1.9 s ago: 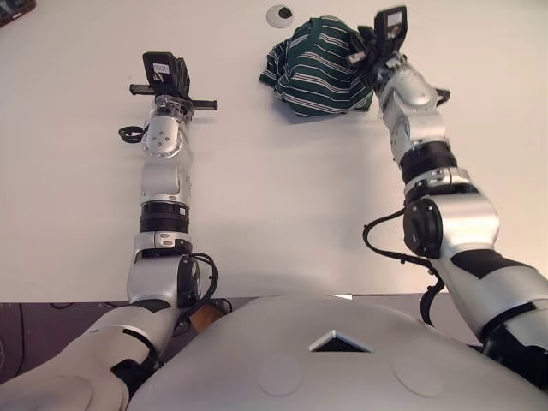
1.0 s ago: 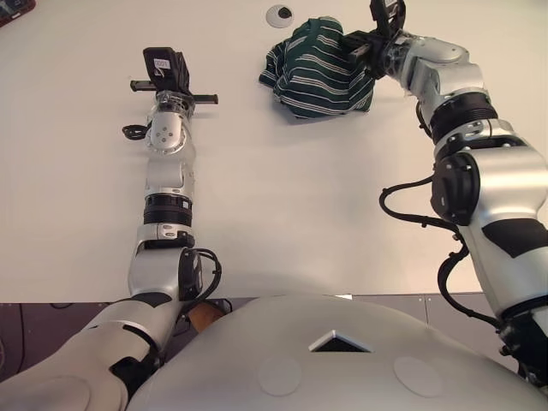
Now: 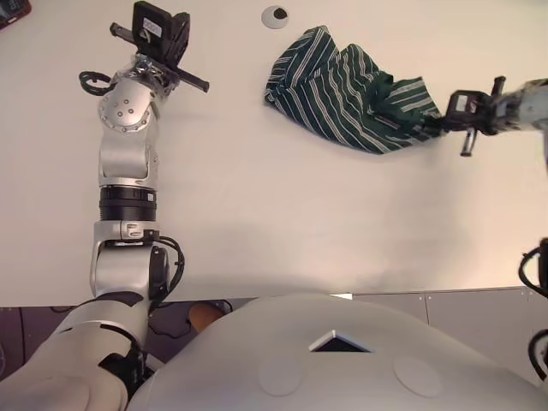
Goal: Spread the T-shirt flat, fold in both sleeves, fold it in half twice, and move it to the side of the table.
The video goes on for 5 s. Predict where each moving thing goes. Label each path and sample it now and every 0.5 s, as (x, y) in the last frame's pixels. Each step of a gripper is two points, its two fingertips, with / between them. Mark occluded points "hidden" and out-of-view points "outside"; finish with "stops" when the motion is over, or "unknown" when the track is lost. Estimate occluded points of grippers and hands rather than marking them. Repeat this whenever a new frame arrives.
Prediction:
green striped T-shirt: (344, 100) (307, 87) (264, 142) (267, 143) (269, 145) (230, 56) (240, 74) (245, 68) (250, 11) (263, 21) (274, 104)
left gripper: (180, 15)/(188, 14) (229, 30)/(237, 31) (271, 70)/(276, 80) (263, 104)/(268, 118) (271, 116)/(271, 122) outside outside (255, 58)/(255, 63) outside outside outside
right gripper: (426, 122)/(426, 127) (325, 81)/(325, 88) (295, 104)/(295, 110) (325, 105)/(325, 110) (325, 104)/(325, 109) outside outside (357, 8)/(357, 12) outside outside outside

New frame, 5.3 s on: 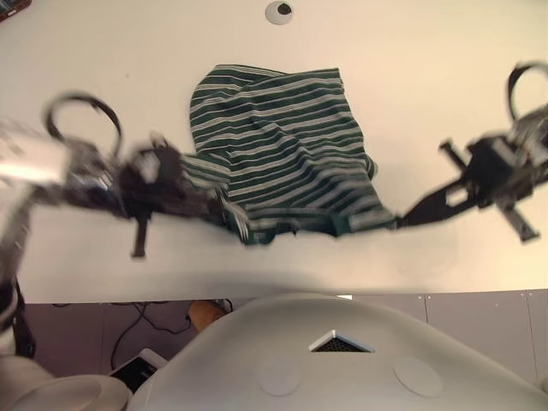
green striped T-shirt: (281, 154) (300, 205) (300, 205) (300, 209) (300, 213) (300, 213) (301, 214) (307, 186) (296, 173) (296, 156) (307, 147)
left gripper: (236, 214)/(237, 220) (234, 240)/(234, 254) (266, 83)/(267, 87) (251, 73)/(251, 77) (235, 63)/(235, 68) (272, 169)/(272, 174) (284, 202)/(284, 206) (291, 192)/(291, 196) (269, 164)/(269, 169) (253, 135)/(254, 140) (238, 137)/(239, 141)
right gripper: (397, 221)/(398, 225) (376, 248)/(383, 265) (299, 114)/(298, 119) (306, 128)/(306, 133) (313, 141)/(313, 147) (307, 116)/(302, 126) (293, 122)/(293, 127) (285, 76)/(291, 82) (305, 98)/(309, 106) (346, 91)/(347, 98) (356, 73)/(357, 80)

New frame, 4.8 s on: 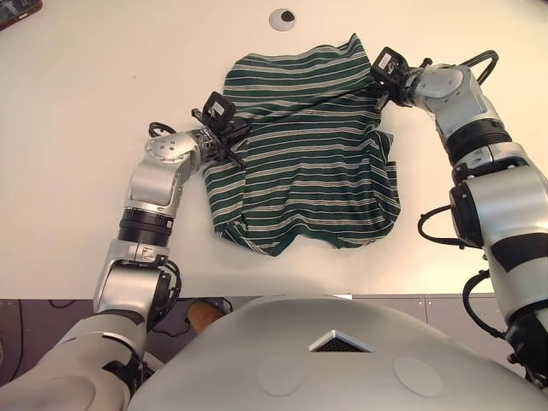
left gripper: (251, 124)/(252, 128) (218, 156)/(221, 160) (257, 181)/(260, 185) (218, 157)/(233, 166) (209, 155)/(215, 161) (187, 155)/(190, 159) (190, 169)/(193, 173) (237, 180)/(239, 185) (254, 197)/(255, 202) (239, 211)/(241, 216) (231, 173)/(235, 178)
right gripper: (370, 85)/(372, 90) (335, 57)/(334, 65) (303, 110)/(302, 116) (303, 110)/(302, 116) (303, 109)/(302, 114) (304, 108)/(303, 113) (306, 104)/(305, 113) (309, 95)/(307, 116) (362, 90)/(357, 105) (408, 128)/(400, 139) (409, 157)/(401, 170)

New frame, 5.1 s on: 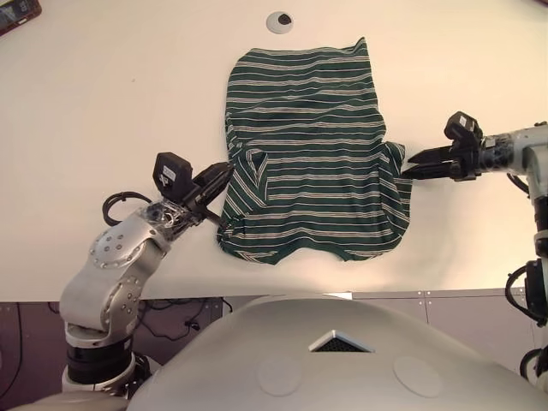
green striped T-shirt: (312, 155) (312, 155) (313, 155) (318, 156) (324, 158) (323, 158) (323, 158) (323, 158) (324, 166) (325, 177) (324, 172)
left gripper: (230, 163)/(235, 168) (232, 164)/(237, 168) (236, 165)/(241, 170) (239, 169)/(243, 173) (242, 168)/(246, 173) (241, 166)/(246, 171) (229, 166)/(236, 174) (219, 192)/(223, 211) (227, 217)/(228, 233) (239, 241)/(239, 250) (240, 231)/(239, 236)
right gripper: (408, 161)/(401, 175) (414, 178)/(413, 187) (416, 180)/(416, 188) (427, 184)/(428, 189) (408, 177)/(409, 182) (368, 182)/(370, 192) (396, 126)/(396, 148) (399, 176)/(404, 197) (403, 201)/(408, 218) (407, 220)/(411, 232) (408, 209)/(411, 218)

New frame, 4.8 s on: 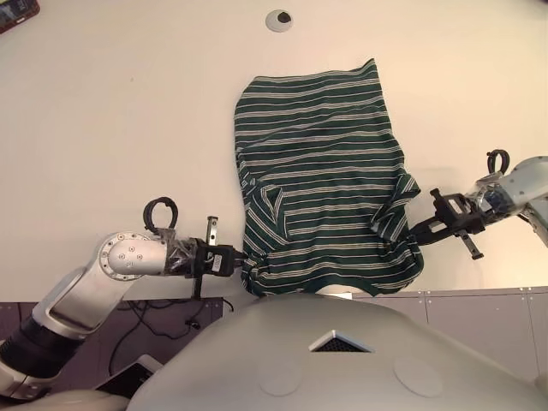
green striped T-shirt: (325, 184) (321, 154) (317, 124) (313, 93) (316, 92) (309, 111) (296, 126) (297, 127) (301, 126) (297, 140) (295, 140)
left gripper: (247, 255)/(245, 261) (229, 195)/(231, 199) (212, 135)/(217, 138) (195, 74)/(203, 76) (295, 98)/(298, 103) (272, 128)/(273, 132) (277, 117)/(278, 122) (279, 152)/(280, 157) (277, 153)/(277, 158) (253, 152)/(253, 157) (201, 172)/(208, 189)
right gripper: (409, 231)/(413, 241) (405, 175)/(407, 183) (401, 118)/(402, 126) (396, 62)/(396, 69) (377, 75)/(376, 83) (345, 116)/(347, 120) (291, 84)/(293, 89) (291, 107)/(289, 113) (348, 51)/(345, 56) (332, 138)/(332, 144) (365, 150)/(365, 170)

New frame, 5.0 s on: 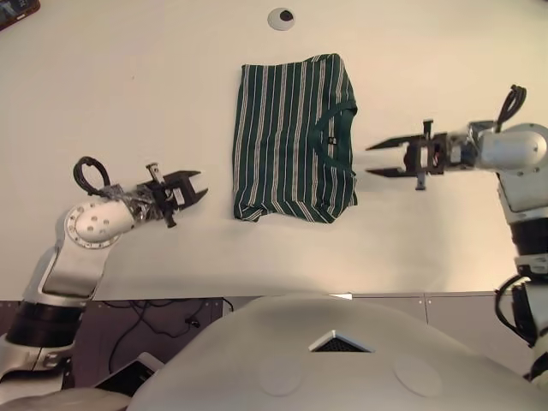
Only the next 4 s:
green striped T-shirt: (295, 140) (295, 140) (295, 140) (295, 140) (297, 139) (300, 139) (295, 126) (303, 109) (465, 124)
left gripper: (201, 172)/(208, 189) (225, 178)/(228, 195) (236, 179)/(236, 198) (248, 186)/(245, 192) (252, 149)/(250, 156) (256, 113)/(256, 119) (234, 72)/(238, 77) (209, 60)/(216, 62) (205, 89)/(213, 90)
right gripper: (365, 150)/(365, 170) (351, 160)/(355, 182) (360, 174)/(366, 187) (345, 190)/(347, 199) (346, 158)/(347, 166) (347, 126)/(348, 133) (354, 79)/(349, 85) (304, 91)/(306, 99) (455, 107)/(461, 111)

